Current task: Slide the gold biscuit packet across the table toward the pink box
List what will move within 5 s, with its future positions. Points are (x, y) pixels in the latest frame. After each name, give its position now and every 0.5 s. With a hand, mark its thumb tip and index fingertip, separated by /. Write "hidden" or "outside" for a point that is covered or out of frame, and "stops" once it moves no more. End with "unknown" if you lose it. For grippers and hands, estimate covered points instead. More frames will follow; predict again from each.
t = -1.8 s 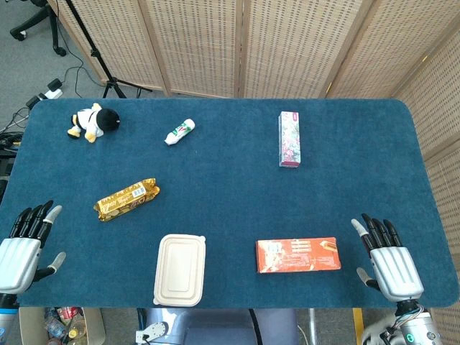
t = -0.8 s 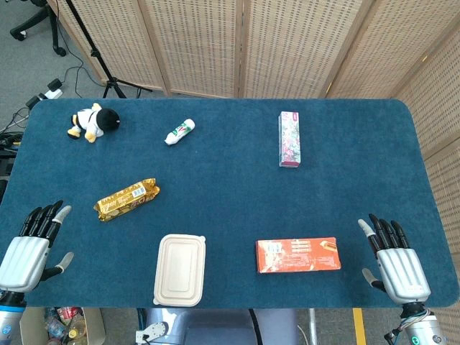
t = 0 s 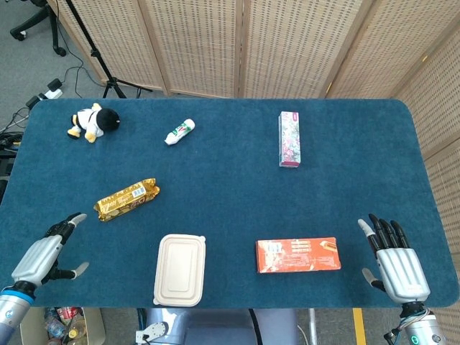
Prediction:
gold biscuit packet: (126, 200) (126, 200) (126, 200) (126, 200) (126, 200) (126, 200) (126, 200) (128, 200) (135, 199) (146, 197) (158, 198)
left robot hand: (87, 263)/(86, 215) (81, 246)/(73, 208) (78, 229)/(66, 200) (80, 215)/(66, 193) (81, 209)/(66, 192) (86, 209)/(70, 193) (97, 206)/(81, 190) (107, 205)/(89, 187) (119, 199)/(101, 180) (131, 193)/(114, 173) (144, 193)/(128, 172)
right robot hand: (364, 270)/(359, 221) (364, 270)/(358, 221) (362, 270)/(358, 221) (362, 270)/(357, 221) (361, 270)/(357, 221) (361, 270)/(356, 221) (360, 271)/(355, 222) (358, 272)/(351, 224) (356, 273)/(348, 225) stops

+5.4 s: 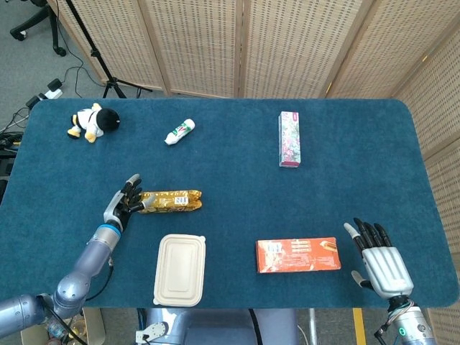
gold biscuit packet: (169, 201) (180, 204) (193, 207) (204, 210) (214, 213) (220, 215) stops
left robot hand: (155, 196)/(139, 175) (166, 199)/(152, 178) (177, 204)/(163, 181) (188, 206)/(175, 182) (199, 208)/(186, 184) (202, 209)/(189, 183) (174, 199)/(158, 165) (122, 209)/(113, 167) (89, 232)/(86, 187) (73, 254)/(71, 210) (71, 254)/(66, 210)
right robot hand: (353, 272)/(345, 224) (353, 272)/(345, 224) (352, 272)/(345, 224) (352, 272)/(345, 224) (353, 271)/(346, 223) (354, 271)/(347, 223) (354, 271)/(347, 223) (351, 272)/(343, 225) (344, 269)/(333, 220) (329, 259)/(315, 211) (291, 251)/(271, 203)

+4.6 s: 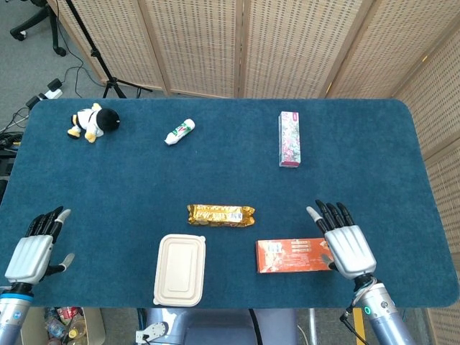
gold biscuit packet: (221, 216) (221, 216) (221, 216) (221, 216) (221, 216) (221, 216) (221, 216) (221, 216) (221, 216) (222, 212) (229, 204)
right robot hand: (323, 255)/(308, 208) (283, 250)/(262, 201) (258, 243)/(239, 198) (247, 236)/(229, 196) (236, 232)/(217, 196) (231, 231)/(213, 194) (226, 230)/(207, 194) (218, 229)/(199, 193) (215, 226)/(196, 187) (214, 221)/(197, 183) (220, 213)/(204, 175)

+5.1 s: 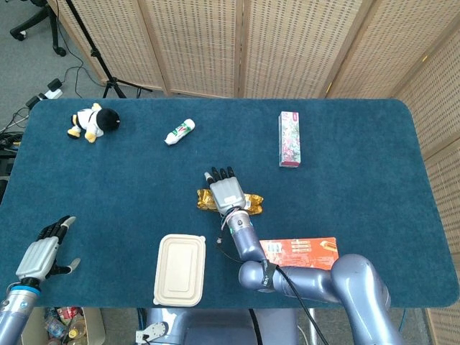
left robot hand: (79, 259)/(75, 217) (80, 259)/(76, 218) (81, 262)/(78, 221) (81, 263)/(77, 222) (81, 265)/(78, 224) (84, 267)/(81, 226) (85, 268)/(82, 227) stops
right robot hand: (221, 211)/(206, 173) (227, 208)/(213, 171) (218, 213)/(206, 180) (204, 216)/(188, 186) (197, 215)/(179, 185) (199, 209)/(181, 178) (197, 203)/(181, 172) (195, 205)/(179, 181) (189, 214)/(168, 198) (194, 210)/(175, 198) (201, 204)/(184, 193)

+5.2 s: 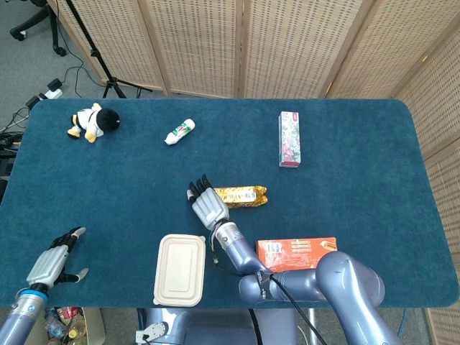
gold biscuit packet: (234, 198) (234, 198) (243, 198) (254, 197) (263, 196) (277, 196) (282, 196) stops
right robot hand: (203, 203)/(188, 191) (212, 200)/(199, 188) (222, 198)/(213, 183) (232, 196)/(225, 180) (241, 195)/(234, 179) (255, 193)/(249, 178) (260, 193)/(253, 177) (261, 191)/(253, 172) (258, 184)/(248, 161) (258, 178)/(247, 151) (258, 176)/(247, 148)

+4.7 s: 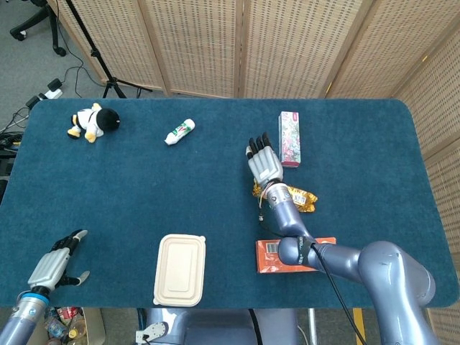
right robot hand: (258, 176)/(247, 147) (258, 177)/(246, 148) (257, 178)/(245, 150) (259, 181)/(247, 154) (259, 182)/(248, 156) (257, 180)/(244, 153) (255, 181)/(241, 153) (254, 186)/(242, 159) (255, 189)/(242, 160) (257, 190)/(242, 156) (280, 211)/(259, 167)

